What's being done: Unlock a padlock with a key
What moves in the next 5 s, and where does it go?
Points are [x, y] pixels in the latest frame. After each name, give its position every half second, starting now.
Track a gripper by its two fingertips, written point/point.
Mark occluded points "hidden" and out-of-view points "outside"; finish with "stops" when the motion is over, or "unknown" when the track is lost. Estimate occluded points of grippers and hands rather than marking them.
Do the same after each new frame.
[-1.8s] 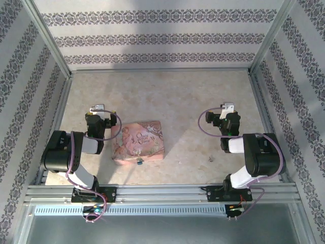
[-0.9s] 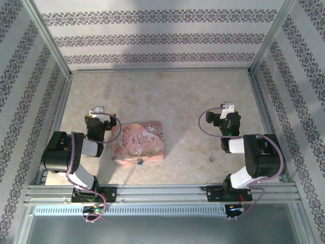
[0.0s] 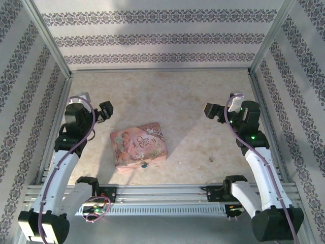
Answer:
pink illustrated box: [139, 146] [139, 145] [140, 145] [144, 137] [147, 122] [149, 113] stops
small blue padlock: [144, 165] [145, 164] [146, 163] [151, 155] [151, 140] [152, 131] stops
robot's left gripper: [92, 109]/[109, 103] [101, 147]/[116, 137] [116, 158]/[127, 146] [123, 149]/[135, 138] [127, 130]/[140, 121] [127, 121]/[141, 113] [120, 108]/[134, 101] [126, 100]/[140, 99] [131, 98]/[145, 98] [130, 99]/[143, 99] [128, 97]/[142, 98]
robot's right gripper: [207, 104]/[223, 106] [167, 138]/[180, 136] [152, 145]/[165, 144] [153, 132]/[166, 132] [153, 114]/[167, 115] [155, 109]/[169, 111] [175, 107]/[191, 107] [196, 125]/[215, 126] [206, 152]/[223, 155] [204, 158]/[215, 160] [209, 156]/[216, 159]

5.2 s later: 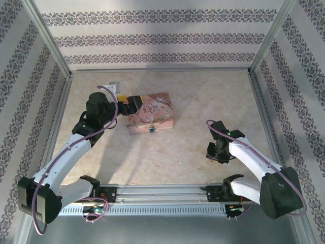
small metal key: [211, 159] [211, 159] [211, 159] [211, 159] [211, 159] [211, 159] [203, 157] [184, 149] [165, 142] [147, 143] hidden
robot's left gripper: [128, 97]/[142, 98] [128, 97]/[142, 98] [127, 97]/[142, 98] [127, 98]/[141, 98] [126, 98]/[141, 98] [126, 98]/[141, 99] [124, 98]/[139, 98] [134, 106]/[145, 102] [147, 112]/[154, 106] [142, 115]/[150, 107] [108, 115]/[115, 104]
robot's right gripper: [209, 157]/[215, 159] [208, 159]/[213, 161] [206, 157]/[212, 158] [206, 159]/[212, 160] [206, 159]/[210, 160] [207, 159]/[210, 159] [207, 153]/[207, 153] [192, 133]/[192, 133] [175, 120]/[175, 120] [168, 128]/[171, 128] [145, 141]/[149, 138]

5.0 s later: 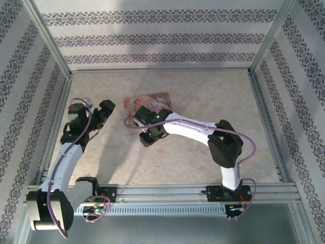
robot's right gripper: [145, 141]/[149, 138] [142, 143]/[147, 140] [141, 142]/[146, 140] [140, 142]/[145, 139] [140, 142]/[145, 140] [140, 142]/[144, 138] [137, 129]/[142, 125] [139, 140]/[144, 136] [142, 145]/[146, 141] stops

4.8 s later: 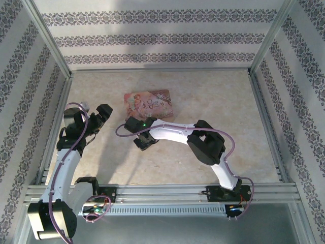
small metal key: hidden hidden hidden hidden [151, 110] [150, 109] [148, 110] [147, 111] [148, 110] [148, 103] [152, 94]
robot's left gripper: [104, 120]/[112, 108] [104, 120]/[112, 108] [104, 120]/[113, 110] [114, 126]/[118, 114] [139, 118]/[136, 105] [150, 110]/[144, 99] [150, 108]/[143, 99] [149, 106]/[145, 101] [147, 104]/[147, 103] [148, 105]/[148, 105] [151, 89]/[151, 89]
robot's right gripper: [142, 145]/[146, 142] [143, 144]/[145, 142] [145, 138]/[145, 138] [149, 125]/[149, 125] [153, 109]/[153, 109] [150, 109]/[150, 108] [145, 111]/[145, 111] [146, 111]/[147, 111] [148, 109]/[148, 109] [150, 111]/[152, 110] [163, 105]/[168, 102]

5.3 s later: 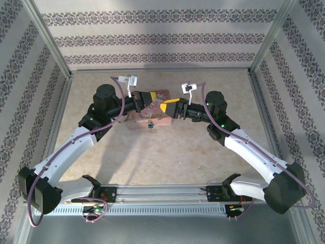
small metal key: [157, 96] [157, 100] [157, 102] [157, 102] [157, 102] [156, 103] [155, 105] [154, 106] [170, 110] [190, 115] [203, 120]
robot's left gripper: [156, 95]/[156, 95] [157, 98]/[157, 98] [157, 99]/[157, 99] [157, 99]/[157, 99] [157, 99]/[157, 99] [157, 100]/[157, 100] [157, 100]/[157, 100] [154, 99]/[157, 100] [145, 99]/[152, 101] [158, 104]/[167, 106] [163, 101]/[173, 103]
robot's right gripper: [160, 105]/[164, 102] [153, 108]/[155, 106] [151, 106]/[153, 105] [151, 106]/[152, 105] [151, 106]/[152, 105] [152, 106]/[154, 105] [152, 106]/[153, 106] [153, 107]/[153, 107] [173, 109]/[173, 109] [197, 117]/[197, 117] [203, 122]/[203, 122]

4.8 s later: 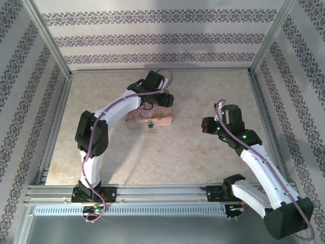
pink illustrated box: [148, 109] [149, 109] [149, 112] [149, 116] [149, 116] [153, 112] [157, 108] stops
small blue padlock: [150, 125] [150, 125] [148, 129] [144, 133] [145, 133] [148, 128] [151, 123] stops
small metal key: [202, 118] [205, 123] [206, 126] [203, 124] [200, 123] [199, 122] [197, 122] [194, 120] [186, 114] [177, 106] [169, 103]
robot's left gripper: [163, 100]/[172, 102] [164, 102]/[173, 105] [164, 109]/[173, 112] [164, 112]/[174, 115] [147, 109]/[158, 111] [153, 104]/[163, 106] [156, 101]/[167, 103] [148, 94]/[160, 98] [142, 112]/[153, 115] [140, 119]/[151, 121] [143, 125]/[152, 126]
robot's right gripper: [202, 120]/[203, 120] [206, 126]/[206, 126] [207, 127]/[207, 127] [204, 128]/[205, 128] [201, 125]/[201, 125] [200, 124]/[200, 124] [198, 123]/[198, 123] [195, 121]/[195, 121] [187, 117]/[187, 117] [178, 106]/[178, 106] [169, 104]/[169, 104]

